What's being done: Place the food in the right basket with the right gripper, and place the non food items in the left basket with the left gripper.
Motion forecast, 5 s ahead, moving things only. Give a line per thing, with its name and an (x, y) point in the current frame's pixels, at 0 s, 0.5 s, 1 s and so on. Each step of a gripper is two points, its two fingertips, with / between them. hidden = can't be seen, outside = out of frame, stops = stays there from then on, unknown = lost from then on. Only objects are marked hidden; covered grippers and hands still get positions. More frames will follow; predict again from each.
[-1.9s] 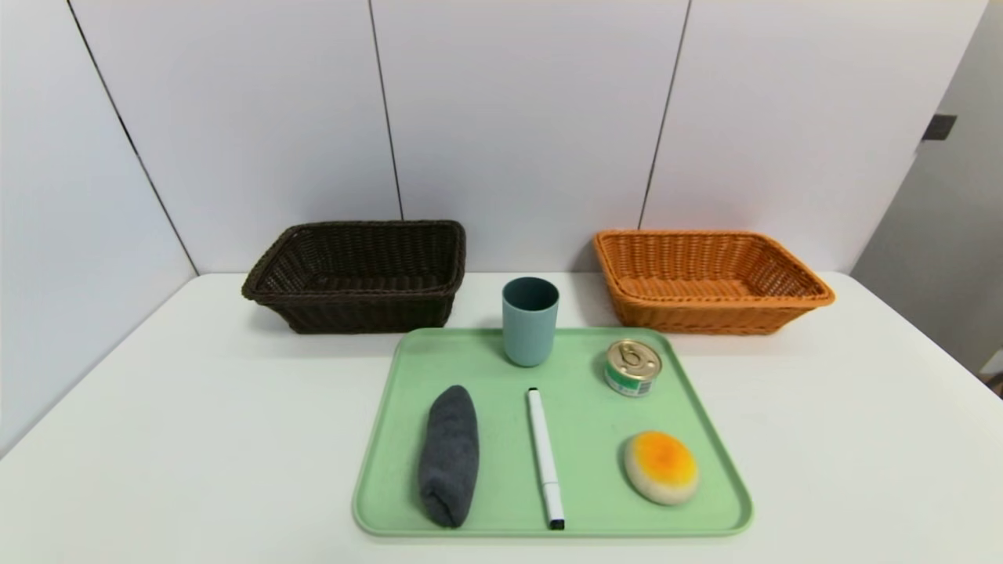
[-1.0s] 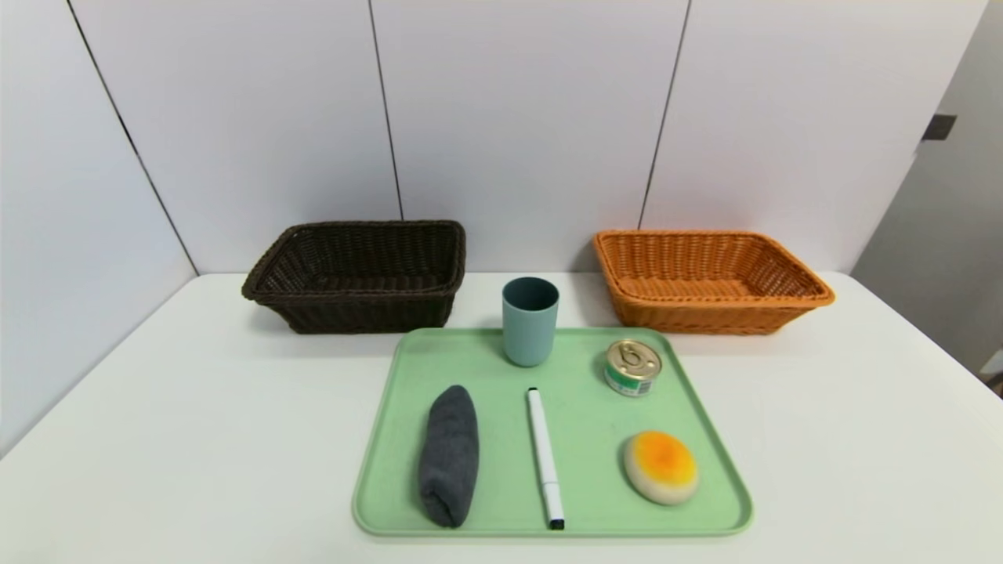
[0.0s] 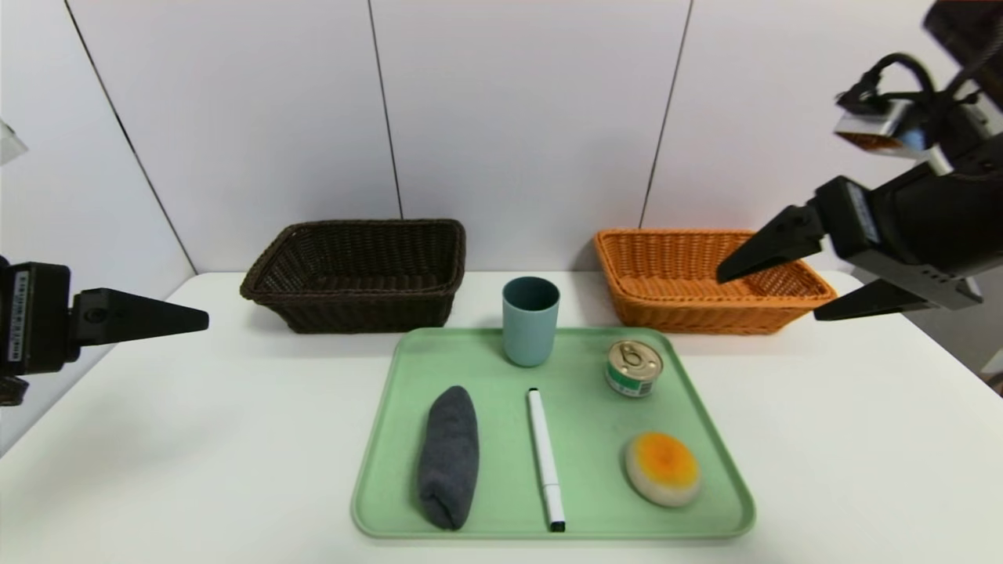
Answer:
round bun with orange top: (661, 467) (661, 467) (661, 467) (662, 468) (663, 469) (668, 456) (678, 353) (688, 209) (692, 222) (686, 261) (688, 280)
robot's left gripper: (108, 327)/(203, 316) (181, 338)/(270, 324) (189, 342)/(280, 330) (183, 341)/(274, 328) (176, 339)/(269, 326) (173, 339)/(266, 326) (173, 339)/(267, 326) (179, 337)/(273, 324) (187, 331)/(279, 317) (195, 321)/(286, 306) (197, 304)/(287, 288)
robot's right gripper: (723, 283)/(814, 315) (644, 395)/(745, 416) (615, 435)/(713, 448) (612, 457)/(708, 467) (629, 470)/(692, 476) (664, 476)/(668, 476) (661, 357)/(665, 358) (700, 189)/(702, 190) (697, 221)/(699, 222) (680, 247)/(698, 258) (674, 249)/(718, 265)

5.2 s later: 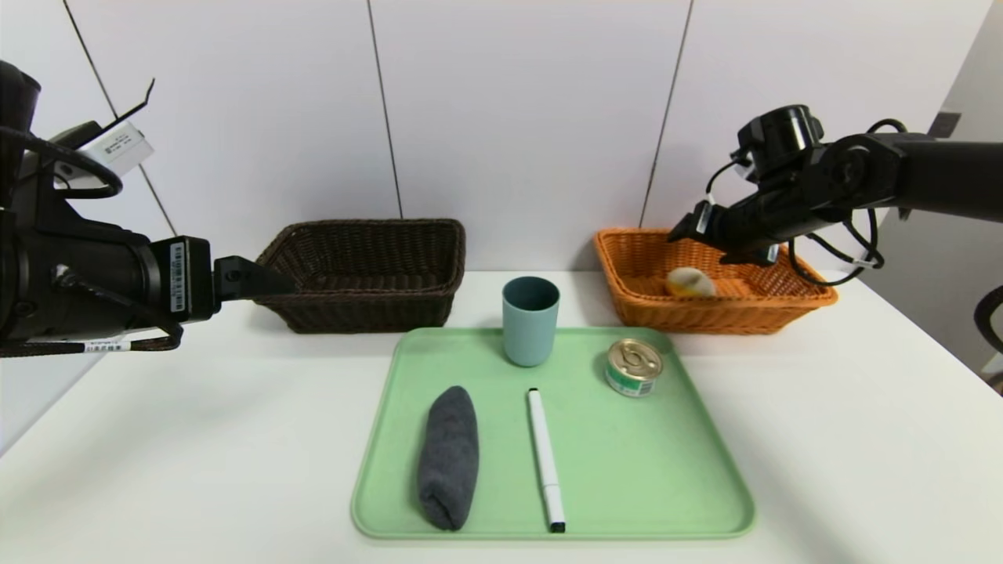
rolled gray towel: (448, 456) (448, 456) (448, 456) (448, 456) (448, 456) (448, 456) (448, 456) (446, 455) (425, 405) (386, 313) (313, 246)
robot's left gripper: (198, 302)/(288, 285) (204, 308)/(293, 287) (308, 347)/(388, 356) (366, 374)/(450, 396) (389, 410)/(480, 422) (409, 431)/(499, 442) (415, 430)/(500, 442) (427, 437)/(478, 444) (455, 434)/(466, 435) (434, 329)/(446, 327) (312, 224)/(322, 221)
robot's right gripper: (676, 240)/(724, 258) (667, 202)/(728, 231) (696, 192)/(773, 234) (738, 248)/(824, 289) (788, 315)/(873, 301) (798, 320)/(884, 306) (799, 320)/(885, 306) (799, 320)/(885, 306) (799, 321)/(885, 307) (802, 322)/(889, 311) (794, 319)/(882, 313)

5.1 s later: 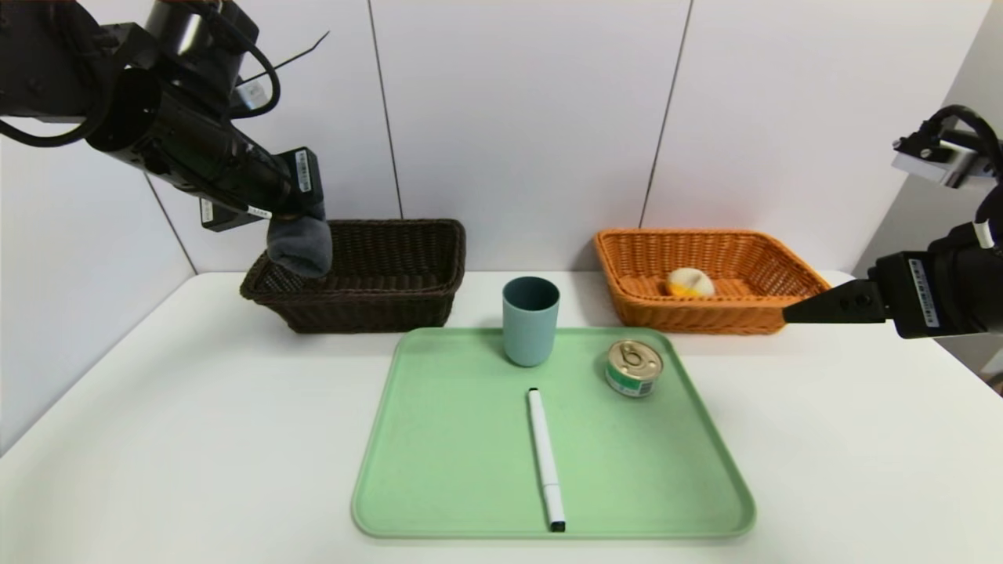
rolled gray towel: (299, 240) (310, 244) (319, 262) (319, 266) (315, 266) (315, 266) (315, 266) hidden hidden hidden (315, 266)
robot's left gripper: (306, 220)/(316, 217) (313, 224)/(322, 222) (317, 250)/(327, 248) (300, 250)/(340, 242) (281, 226)/(339, 214) (352, 236)/(439, 215) (439, 311)/(537, 307) (480, 396)/(574, 400) (489, 423)/(581, 426) (493, 434)/(583, 438) (496, 439)/(584, 444)
robot's right gripper: (793, 319)/(881, 313) (795, 322)/(884, 316) (799, 329)/(887, 321) (793, 335)/(880, 324) (791, 337)/(878, 325) (808, 342)/(901, 335) (821, 364)/(917, 362) (816, 374)/(912, 374) (812, 385)/(908, 384) stops

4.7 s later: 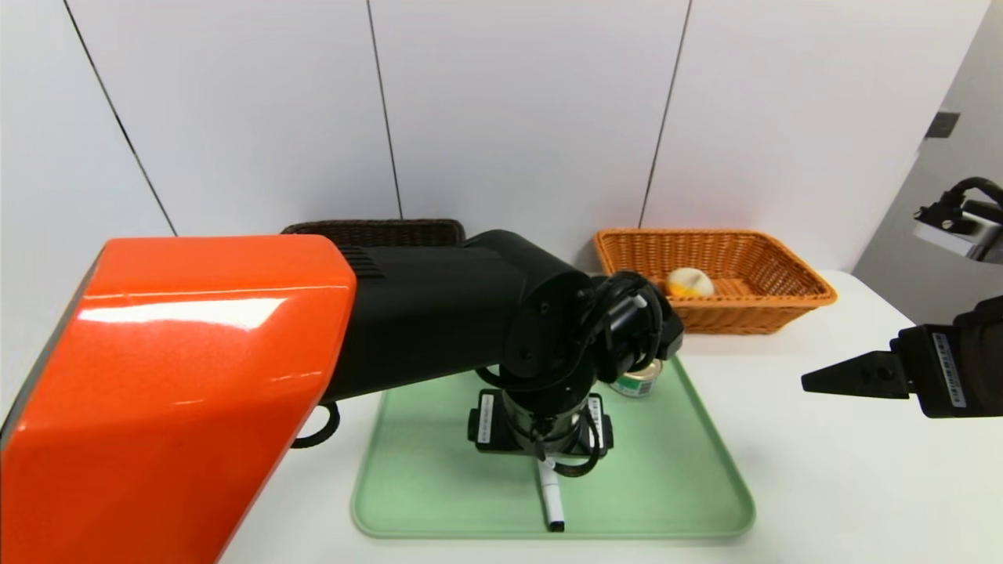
white marker pen: (545, 459) (545, 459) (545, 459) (545, 459) (541, 459) (527, 424) (437, 335) (386, 228) (363, 226) (356, 248) (352, 270)
robot's left gripper: (495, 437)/(583, 442) (499, 443)/(587, 447) (500, 446)/(587, 450) (521, 448)/(565, 450) (539, 451)/(546, 452) (530, 410)/(537, 410) (432, 314)/(440, 312) (371, 197)/(377, 194) (362, 207)/(367, 205) (349, 246)/(359, 241) (332, 250)/(371, 232)
robot's right gripper: (811, 387)/(907, 386) (813, 387)/(909, 385) (813, 387)/(909, 384) (814, 386)/(909, 382) (822, 383)/(916, 377) (822, 384)/(916, 378) (819, 389)/(912, 383) (811, 388)/(903, 382) (796, 346)/(886, 344) (784, 349)/(873, 347) (781, 351)/(870, 348)

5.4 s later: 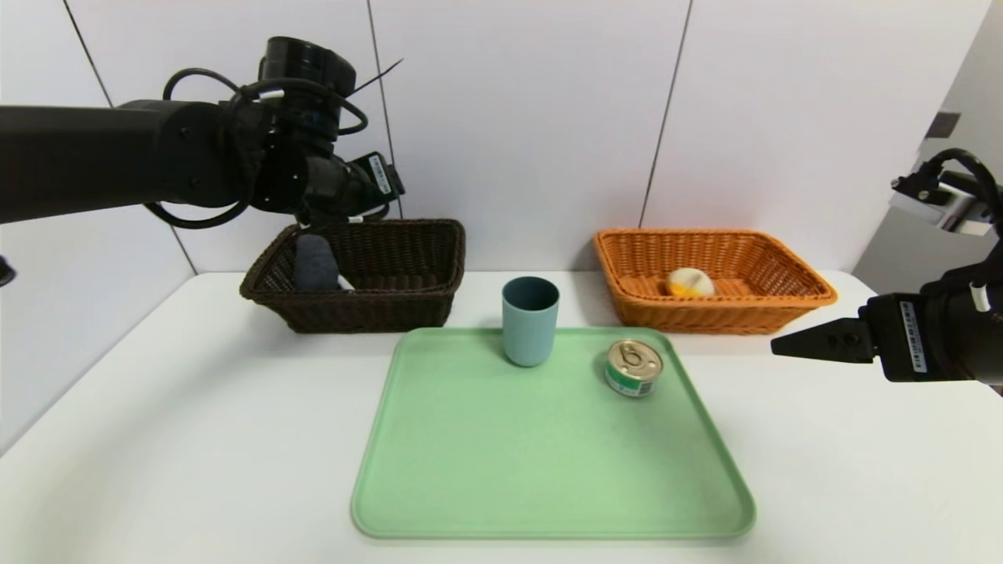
teal cup: (530, 321) (530, 321) (530, 321) (530, 321) (530, 321) (530, 321) (530, 321) (530, 321) (526, 317) (528, 299) (479, 251)
robot's left gripper: (340, 213)/(397, 190) (395, 317)/(470, 318) (461, 334)/(537, 357) (478, 340)/(552, 366) (490, 338)/(560, 362) (496, 324)/(564, 345) (500, 311)/(565, 329) (508, 300)/(571, 316) (515, 300)/(562, 311) (517, 292)/(562, 302) (517, 187)/(571, 190)
robot's right gripper: (780, 352)/(869, 349) (780, 352)/(870, 349) (780, 346)/(868, 344) (767, 340)/(852, 337) (767, 350)/(853, 346) (765, 355)/(850, 349) (762, 357)/(846, 350) (761, 358)/(845, 350) (763, 359)/(847, 348) (763, 363)/(847, 352) (760, 369)/(844, 358)

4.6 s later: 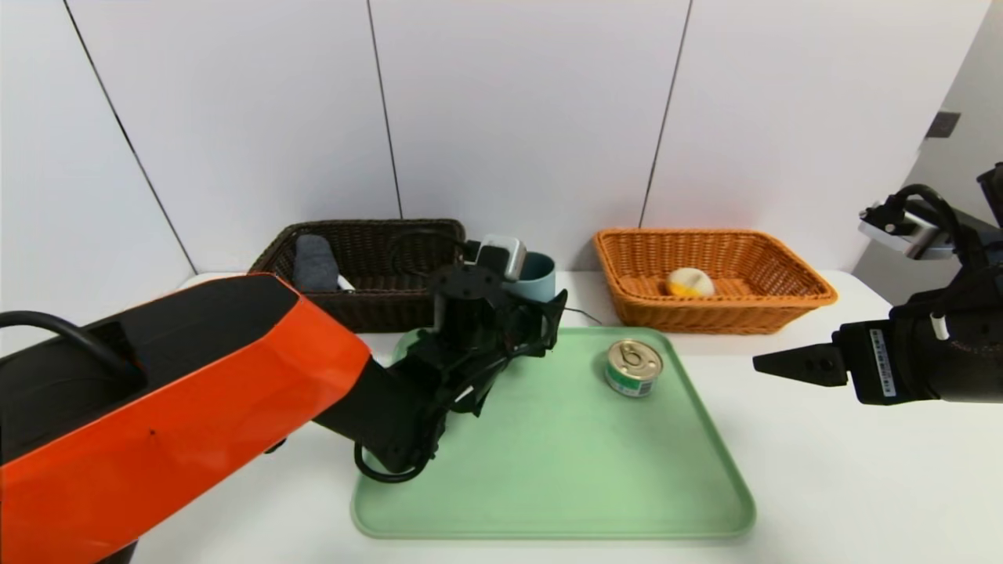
teal cup: (528, 295) (467, 240) (405, 185) (382, 200) (381, 231) (386, 255) (390, 257) (393, 258) stops
robot's left gripper: (519, 282)/(565, 292) (495, 171)/(550, 171) (383, 138)/(433, 132) (373, 197)/(417, 194) (369, 229)/(409, 226) (372, 249)/(412, 247) (361, 243)/(411, 239) (310, 169)/(376, 161) (194, 210)/(285, 201) (99, 329)/(205, 325) (62, 378)/(171, 377)
robot's right gripper: (763, 366)/(846, 355) (759, 370)/(843, 360) (751, 371)/(834, 362) (739, 358)/(820, 353) (737, 359)/(818, 353) (739, 361)/(821, 354) (740, 358)/(822, 352) (739, 345)/(824, 333) (746, 420)/(824, 386) (712, 453)/(782, 415) (692, 461)/(757, 420)

